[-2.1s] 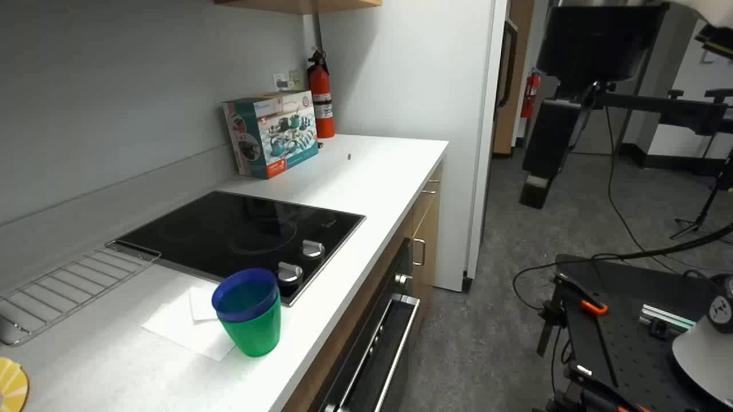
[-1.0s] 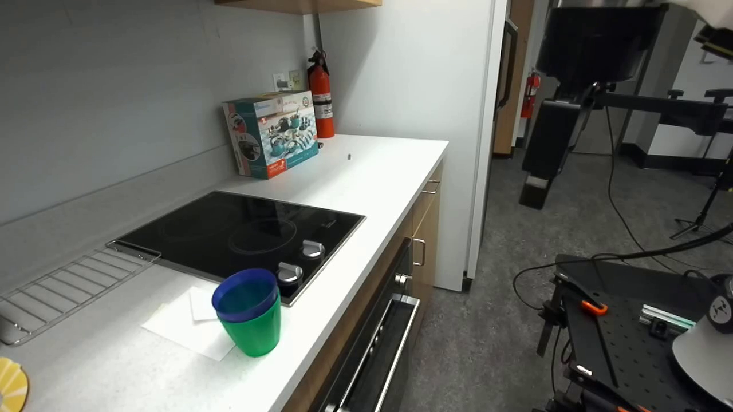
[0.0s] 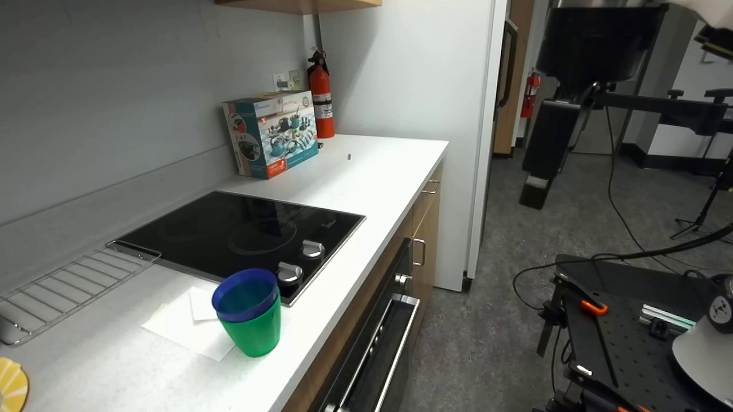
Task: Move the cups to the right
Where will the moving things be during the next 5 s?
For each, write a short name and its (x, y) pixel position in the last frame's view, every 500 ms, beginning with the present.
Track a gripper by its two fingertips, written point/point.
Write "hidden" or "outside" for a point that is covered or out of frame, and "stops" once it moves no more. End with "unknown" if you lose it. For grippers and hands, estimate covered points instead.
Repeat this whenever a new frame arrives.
gripper: (548, 170)/(530, 201) (524, 196)/(504, 230) (477, 245)/(451, 281) (470, 244)/(442, 278) (440, 232)/(405, 262) (372, 214)/(325, 234) (329, 233)/(281, 261) (306, 245)/(257, 276) (296, 262)/(247, 299) (295, 280)/(248, 320) (280, 286)/(250, 310)

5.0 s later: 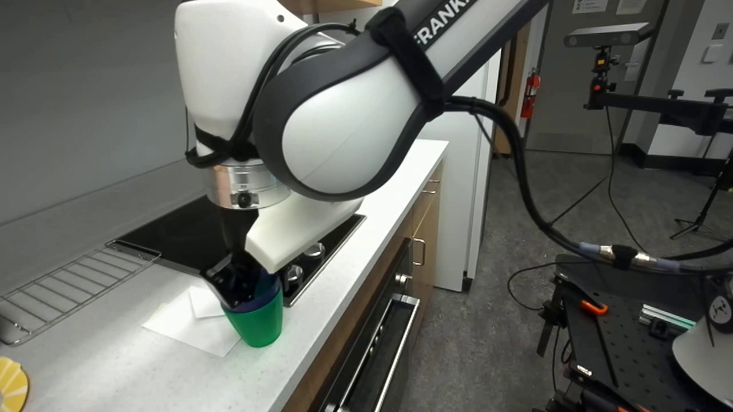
stacked blue and green cups: (252, 304) (246, 307) (246, 280) (255, 225) (286, 193) (318, 180) (340, 183) (356, 184) (366, 187) stops
gripper: (280, 286)/(250, 310) (270, 292)/(266, 296) (273, 270)/(269, 273) (276, 218)/(271, 219) (310, 186)/(305, 186) (338, 179)/(335, 180) (357, 183)/(354, 184) (373, 184)/(370, 184) (383, 186)/(380, 186) (395, 181)/(371, 181) (394, 167)/(357, 165)

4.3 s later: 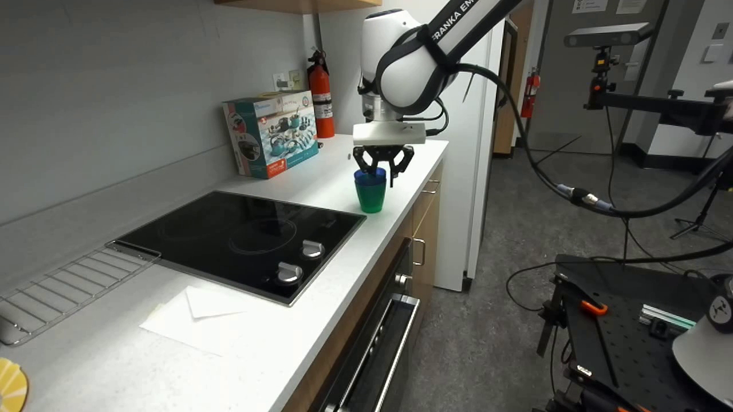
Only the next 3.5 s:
gripper: (390, 185)/(375, 185) (398, 173)/(364, 172) (384, 163)/(345, 161) (363, 170)/(320, 172) (355, 183)/(316, 197) (341, 202)/(302, 223) (354, 227)/(308, 254) (379, 227)/(329, 253)

